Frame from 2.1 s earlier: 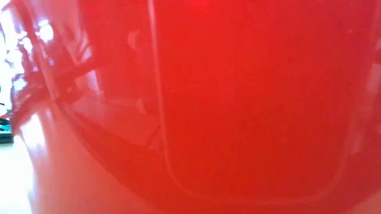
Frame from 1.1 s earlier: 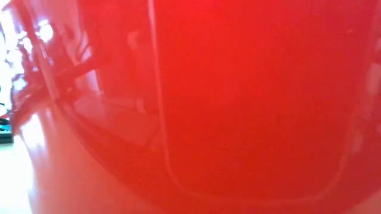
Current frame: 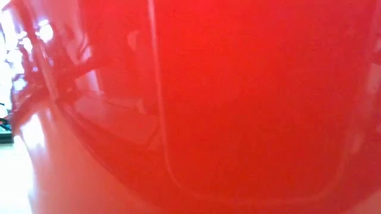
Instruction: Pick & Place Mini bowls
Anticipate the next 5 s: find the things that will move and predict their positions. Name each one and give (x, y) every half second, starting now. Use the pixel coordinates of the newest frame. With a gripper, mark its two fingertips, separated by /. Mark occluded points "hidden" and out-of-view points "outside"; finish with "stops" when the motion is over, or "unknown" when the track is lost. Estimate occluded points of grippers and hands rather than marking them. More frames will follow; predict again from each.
red mini bowl: (217, 104) (217, 104) (217, 104) (217, 104) (217, 104) (231, 91) (249, 13) hidden (248, 4) (252, 10) (260, 21)

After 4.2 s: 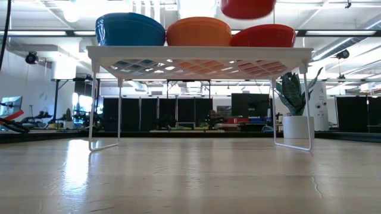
red mini bowl: (248, 4) (256, 14) (263, 25) (270, 34) (270, 34) (269, 33) stops
right gripper: outside outside outside (257, 17)/(282, 7) (252, 12)/(275, 4) outside outside outside outside outside outside

